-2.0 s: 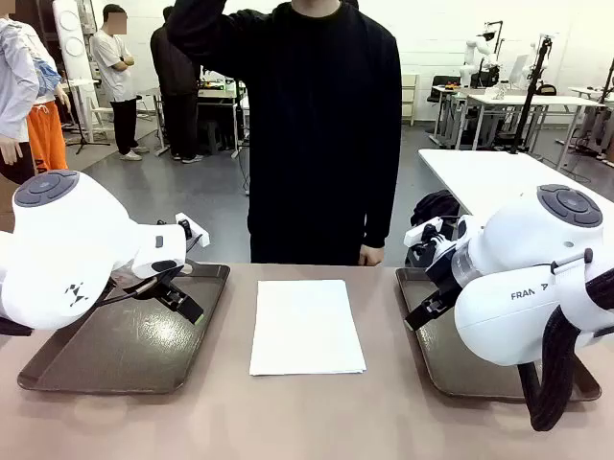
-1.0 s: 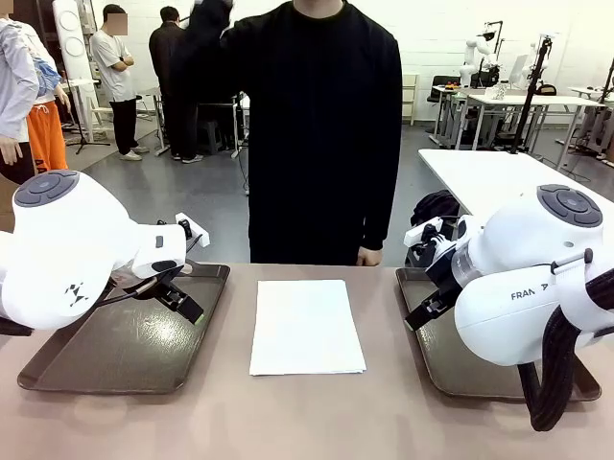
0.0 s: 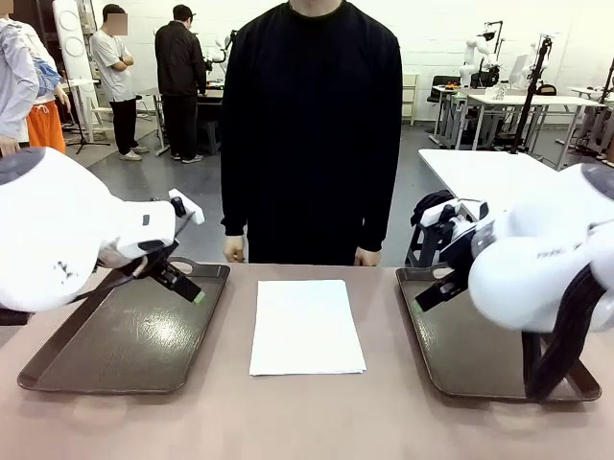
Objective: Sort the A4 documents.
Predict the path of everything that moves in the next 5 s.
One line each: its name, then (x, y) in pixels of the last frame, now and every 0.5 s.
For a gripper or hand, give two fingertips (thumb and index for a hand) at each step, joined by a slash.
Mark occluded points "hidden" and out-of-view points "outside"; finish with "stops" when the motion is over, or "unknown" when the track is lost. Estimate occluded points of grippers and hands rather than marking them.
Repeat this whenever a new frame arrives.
white A4 sheet: (305, 326) (305, 326) (305, 326) (305, 326) (305, 326) (305, 326) (305, 326) (305, 326) (300, 325) (293, 322) (297, 294)
hand on the left: (242, 260)/(235, 262) (244, 261)/(237, 263) (247, 261)/(240, 263) (250, 260)/(243, 262) (254, 254)/(247, 258) (257, 248)/(252, 255) (263, 250)/(256, 258) (278, 286)/(257, 289) (270, 285)/(250, 290) (261, 280)/(248, 286) (257, 261)/(250, 266)
hand on the right: (356, 264)/(364, 265) (358, 264)/(365, 265) (357, 264)/(365, 265) (356, 262)/(364, 264) (354, 255)/(361, 259) (352, 249)/(358, 254) (349, 248)/(355, 255) (342, 271)/(348, 286) (342, 268)/(348, 285) (342, 266)/(347, 284) (337, 253)/(343, 267)
robot's left gripper: (199, 296)/(171, 273) (143, 266)/(120, 251) (85, 252)/(71, 236) (73, 251)/(60, 237) (74, 258)/(61, 243) stops
robot's right gripper: (450, 288)/(418, 306) (506, 248)/(483, 264) (560, 247)/(538, 255) stops

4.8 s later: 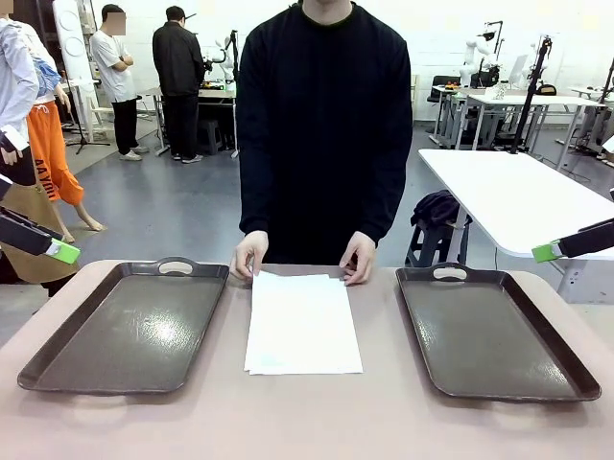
white A4 sheet: (296, 318) (299, 259) (304, 250) (309, 240) (311, 235) (312, 231) (304, 225) (308, 226) (320, 232) (325, 228) (330, 224)
hand on the left: (256, 274)/(250, 280) (257, 241)/(250, 245) (264, 233)/(256, 238) (271, 225)/(262, 231) (274, 221)/(265, 227) (274, 220)/(266, 225) (263, 217)/(262, 224) (218, 231)/(205, 241) (187, 250)/(153, 260) (185, 254)/(151, 263) (184, 257)/(150, 264)
hand on the right: (342, 265)/(346, 284) (329, 234)/(338, 241) (336, 230)/(338, 234) (343, 227)/(339, 226) (345, 224)/(338, 222) (343, 222)/(338, 220) (342, 220)/(338, 218) (343, 219)/(339, 216) (344, 220)/(340, 217) (352, 219)/(348, 215) (359, 217)/(356, 213)

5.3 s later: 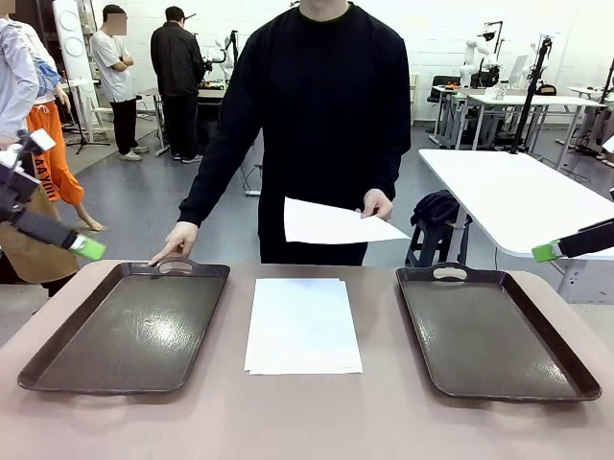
white A4 sheet: (334, 224) (333, 222) (327, 222) (323, 223) (321, 223) (321, 223) (322, 223) (322, 223) (323, 225) (324, 232) (321, 236)
hand on the right: (362, 217)/(358, 212) (361, 216)/(357, 212) (357, 216)/(355, 212) (355, 216)/(353, 212) (355, 216)/(353, 212) (355, 216)/(353, 212) (355, 216)/(353, 212) (355, 216)/(353, 212) (355, 215)/(355, 213) (358, 213)/(364, 218) (366, 218)/(368, 224)
robot's left gripper: (103, 253)/(91, 249) (190, 214)/(176, 231) (241, 203)/(225, 232) (275, 209)/(261, 245) (285, 210)/(275, 249) (290, 211)/(282, 248) (295, 216)/(290, 237) (297, 224)/(295, 228) stops

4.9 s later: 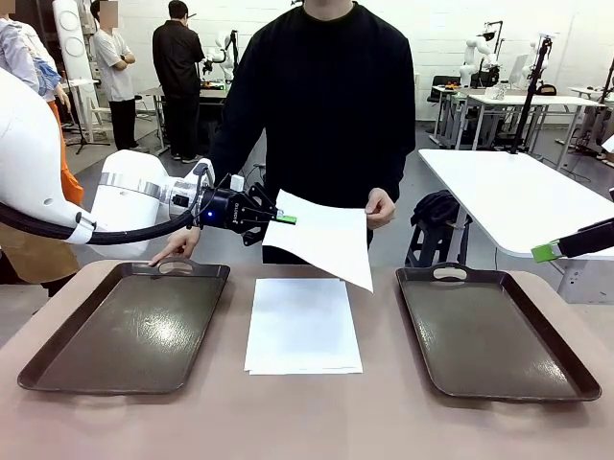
white A4 sheet: (324, 236) (307, 239) (287, 241) (264, 241) (241, 240) (221, 252) (203, 273) (187, 293) (175, 302) (156, 304) (154, 309)
hand on the left: (185, 257)/(150, 264) (185, 257)/(150, 264) (185, 256)/(151, 264) (185, 253)/(153, 263) (184, 249)/(156, 261) (184, 247)/(158, 260) (184, 244)/(159, 258) stops
hand on the right: (366, 212)/(367, 218) (365, 241)/(369, 245) (365, 259)/(371, 261) (366, 259)/(372, 261) (367, 260)/(373, 261) (366, 260)/(372, 262) stops
robot's left gripper: (296, 224)/(296, 224) (296, 224)/(296, 224) (296, 224)/(296, 224) (296, 213)/(296, 214) (244, 211)/(244, 211) (210, 234)/(210, 234) (193, 256)/(193, 256) (169, 273)/(168, 273) (154, 285)/(153, 286) (127, 287)/(126, 287) (133, 292)/(132, 292)

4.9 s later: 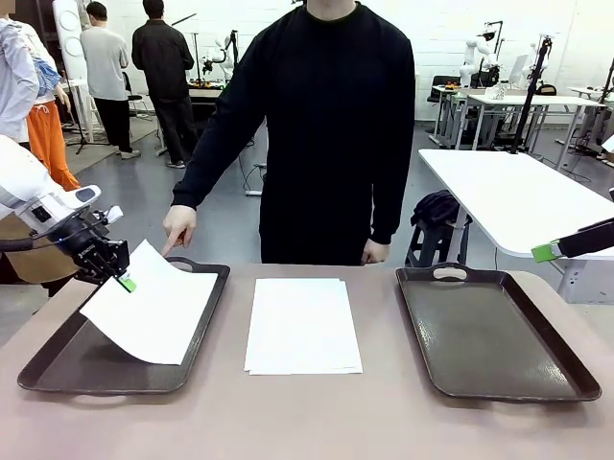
white A4 sheet: (154, 308) (154, 313) (153, 316) (150, 320) stops
hand on the left: (186, 246)/(162, 255) (186, 246)/(162, 255) (186, 246)/(159, 258) (186, 246)/(158, 259) (186, 246)/(157, 260) (186, 246)/(157, 260) (188, 245)/(160, 257) (195, 236)/(175, 243) (221, 240)/(208, 244) (248, 253)/(241, 255) (263, 259)/(255, 262)
robot's left gripper: (131, 290)/(131, 291) (132, 293)/(132, 293) (136, 290)/(122, 299) (133, 284)/(102, 299) (130, 283)/(96, 298) stops

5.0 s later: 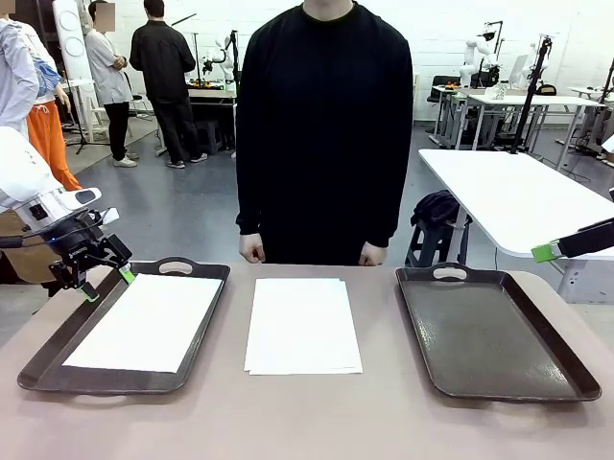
hand on the left: (263, 259)/(255, 262) (261, 256)/(253, 260) (260, 256)/(252, 260) (260, 257)/(251, 261) (255, 253)/(246, 257) (246, 243)/(235, 248) (258, 246)/(247, 255) (269, 272)/(250, 282) (272, 282)/(252, 287) (272, 282)/(252, 290) (261, 276)/(254, 278)
hand on the right: (361, 264)/(367, 265) (360, 264)/(366, 265) (359, 263)/(366, 265) (358, 263)/(365, 264) (358, 259)/(365, 260) (359, 249)/(366, 249) (358, 232)/(363, 237) (343, 261)/(348, 269) (334, 265)/(345, 281) (329, 264)/(342, 282) (328, 264)/(345, 282)
robot's left gripper: (130, 283)/(96, 298) (118, 266)/(84, 279) (94, 252)/(65, 263) (82, 241)/(64, 236) (84, 236)/(66, 236) (88, 235)/(69, 238) (95, 237)/(80, 237) stops

